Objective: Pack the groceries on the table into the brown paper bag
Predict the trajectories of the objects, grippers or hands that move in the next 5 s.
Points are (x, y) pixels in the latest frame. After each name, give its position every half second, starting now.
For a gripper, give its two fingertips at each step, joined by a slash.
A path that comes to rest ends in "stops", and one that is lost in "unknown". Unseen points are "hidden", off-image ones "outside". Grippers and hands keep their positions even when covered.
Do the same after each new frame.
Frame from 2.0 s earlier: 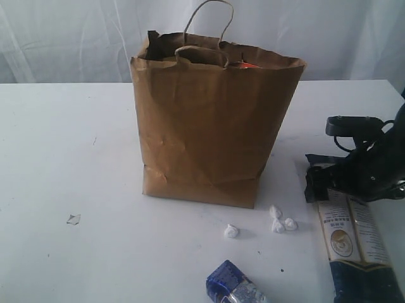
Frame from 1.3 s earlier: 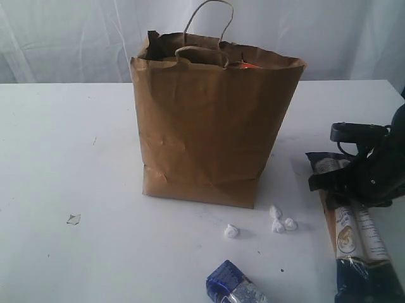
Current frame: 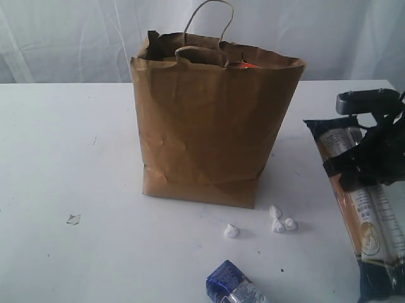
long blue spaghetti packet: (362, 212) (359, 164) (366, 104) (368, 13) hidden (229, 6) (225, 9) (239, 19) (239, 28) (232, 39) (216, 69)
robot's right gripper: (343, 186)/(363, 183) (343, 146)/(364, 143) (352, 98)/(374, 93) outside outside outside outside outside outside (227, 15)/(235, 17) (212, 44)/(219, 41)

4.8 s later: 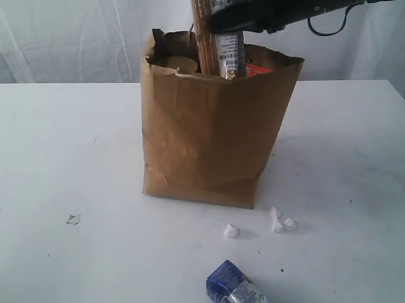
long blue spaghetti packet: (221, 45) (209, 104) stops
small blue and white carton: (238, 290) (238, 290) (238, 290) (238, 290) (238, 290) (238, 290) (238, 290) (238, 290) (238, 290) hidden (168, 237)
robot's right gripper: (213, 28)/(221, 26) (210, 67)/(222, 62) (210, 53)/(223, 47) (294, 35)/(306, 26) outside (393, 66)/(393, 66) (328, 169)/(328, 169) (239, 254)/(271, 224) outside/(238, 271) outside/(224, 288) (159, 245)/(177, 227)

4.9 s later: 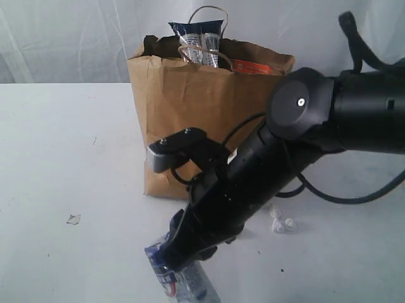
small blue and white carton: (182, 274) (115, 91) hidden (208, 27) (211, 35) hidden hidden hidden hidden hidden hidden
robot's right gripper: (168, 262)/(186, 243) (88, 117)/(116, 109) outside outside (197, 26)/(227, 15) (201, 33)/(234, 22) outside outside outside (388, 125)/(388, 125) (383, 213)/(383, 213)

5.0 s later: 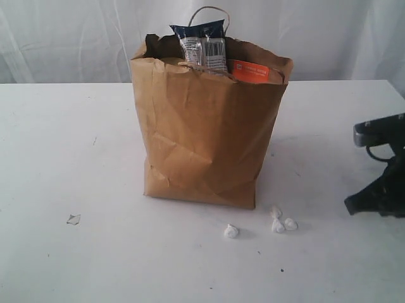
small white garlic bulb: (290, 224) (290, 224) hidden hidden hidden (286, 227) hidden hidden hidden (202, 13) hidden
small white garlic bulb: (278, 226) (278, 226) (278, 226) (276, 226) (272, 224) stops
robot's right gripper: (383, 213)/(383, 213) (292, 212)/(316, 195) (281, 225)/(297, 211) (286, 228)/(292, 223) (292, 229)/(295, 227) (283, 215)/(300, 200) (277, 226)/(297, 212) (285, 226)/(290, 223) (274, 216)/(277, 215) (206, 15)/(209, 17) outside

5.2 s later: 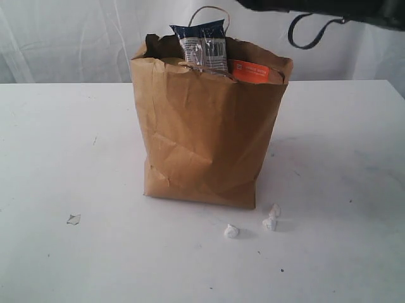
small white garlic bulb: (270, 223) (270, 223) (270, 223) (270, 223) (270, 223) (270, 223) (270, 223) (271, 227) (272, 230) (276, 234) (276, 233)
robot's right gripper: outside (194, 22)/(209, 27) (209, 4)/(228, 1) (382, 63)/(382, 63) (290, 175)/(291, 174) (268, 216)/(288, 200) (270, 216)/(282, 208) (274, 218)/(279, 214) (278, 224)/(283, 221) (270, 242)/(290, 228) (268, 234)/(281, 225)

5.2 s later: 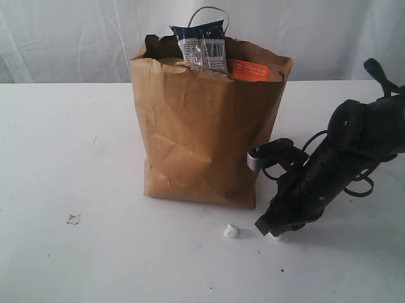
small white garlic bulb: (275, 232) (273, 254) (207, 196) (199, 4) hidden hidden hidden hidden hidden hidden hidden
robot's right gripper: (273, 232)/(276, 230) (274, 253)/(275, 253) (181, 76)/(182, 77) outside (207, 25)/(215, 28) outside/(241, 1) outside outside (353, 84)/(353, 84) (330, 156)/(330, 156) (259, 187)/(274, 172)

